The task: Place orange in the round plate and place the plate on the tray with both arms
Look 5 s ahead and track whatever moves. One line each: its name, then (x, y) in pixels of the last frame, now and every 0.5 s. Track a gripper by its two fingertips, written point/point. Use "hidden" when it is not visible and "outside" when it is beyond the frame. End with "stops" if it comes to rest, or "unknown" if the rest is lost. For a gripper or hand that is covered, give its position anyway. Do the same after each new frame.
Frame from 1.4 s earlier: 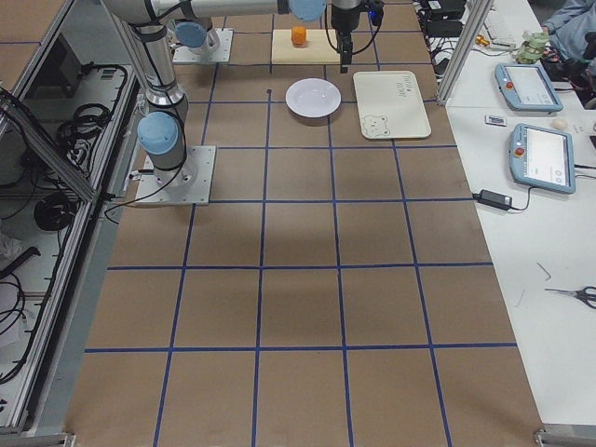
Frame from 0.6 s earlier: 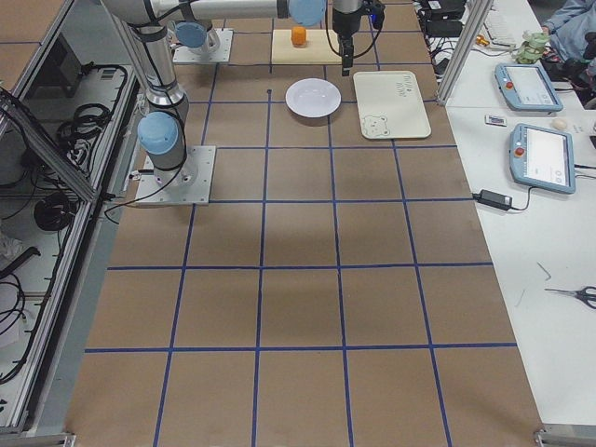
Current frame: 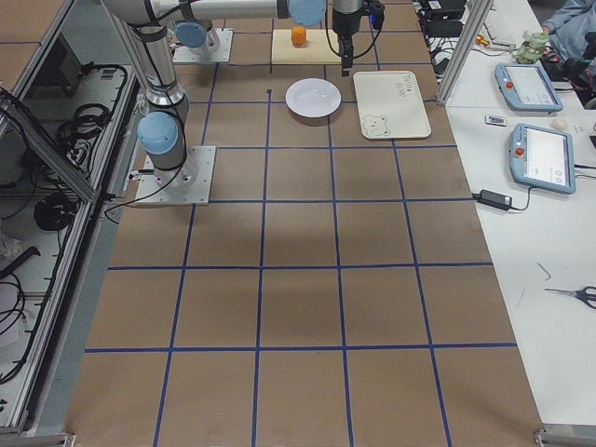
robot's left gripper: outside outside outside outside outside (306, 8)/(307, 19) (307, 21)/(305, 30) (305, 28)/(303, 37) (302, 31)/(300, 40) (302, 33)/(301, 40) (316, 22)/(316, 29)

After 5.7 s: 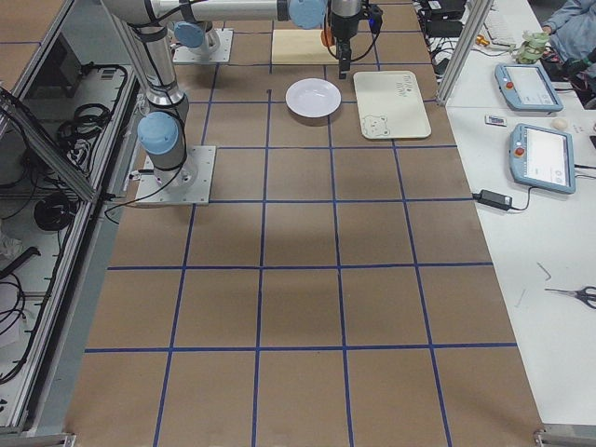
orange: (328, 37) (324, 58) (320, 79) (317, 92) (315, 92) hidden hidden hidden hidden hidden hidden
robot's left gripper: (331, 36)/(335, 43) (326, 68)/(331, 75) (314, 81)/(320, 89) (323, 68)/(332, 77) (337, 17)/(343, 28) outside outside outside outside stops
robot's right gripper: (340, 60)/(342, 78) (340, 60)/(342, 79) (339, 63)/(341, 82) (337, 70)/(338, 90) (331, 90)/(331, 111) (322, 102)/(319, 123) (316, 100)/(313, 120) (314, 103)/(312, 120) (313, 112)/(313, 117) (317, 111)/(316, 114) (321, 107)/(321, 109)

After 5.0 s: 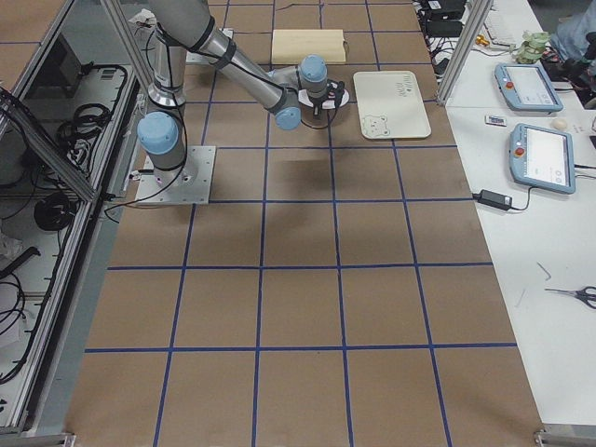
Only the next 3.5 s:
white round plate: (321, 94) (342, 93) (362, 93) (381, 93) (386, 95) stops
robot's right gripper: (321, 107)/(321, 109) (341, 94)/(341, 95) (375, 96)/(374, 98) (382, 105)/(381, 107) (395, 100)/(392, 113) (398, 86)/(397, 106) (369, 46)/(370, 65) (343, 50)/(346, 69)

